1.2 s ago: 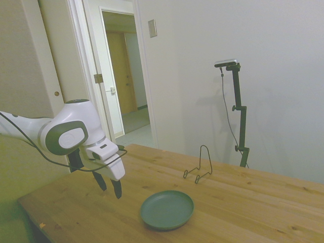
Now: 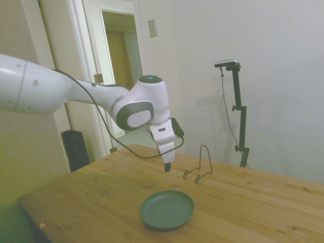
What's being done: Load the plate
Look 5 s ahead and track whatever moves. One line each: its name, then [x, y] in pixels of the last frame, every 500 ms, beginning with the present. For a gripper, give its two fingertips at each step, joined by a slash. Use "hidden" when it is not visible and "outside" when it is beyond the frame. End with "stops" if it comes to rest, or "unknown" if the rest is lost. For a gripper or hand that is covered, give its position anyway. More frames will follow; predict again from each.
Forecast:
green round plate: [167, 210] [167, 210] [167, 210] [167, 210] [167, 211] [167, 211] [167, 209] [167, 204] [161, 192] [155, 174] [164, 163]
gripper: [167, 169]/[162, 155] [166, 182]/[162, 170] [165, 187]/[160, 177] [165, 192]/[161, 183] [167, 196]/[163, 187] [167, 195]/[165, 190] [168, 193]/[167, 192] [166, 188]/[166, 188] [155, 170]/[155, 170] [145, 148]/[145, 148] [162, 139]/[162, 139]

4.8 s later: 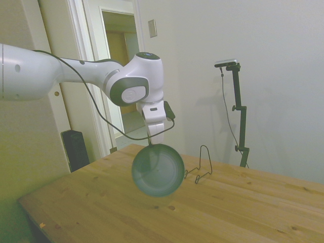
green round plate: [158, 170] [172, 152] [185, 137] [193, 132] [200, 128] [203, 137] [205, 145] [204, 148] [202, 149] [201, 151] [201, 154]
gripper: [152, 145]/[152, 145] [170, 129]/[170, 129] [181, 112]/[181, 112] [192, 106]/[192, 106] [191, 107]/[191, 107] [194, 120]/[194, 120] [191, 128]/[191, 128] [192, 132]/[192, 132] [189, 132]/[189, 132] [189, 133]/[189, 133] [189, 136]/[189, 136]

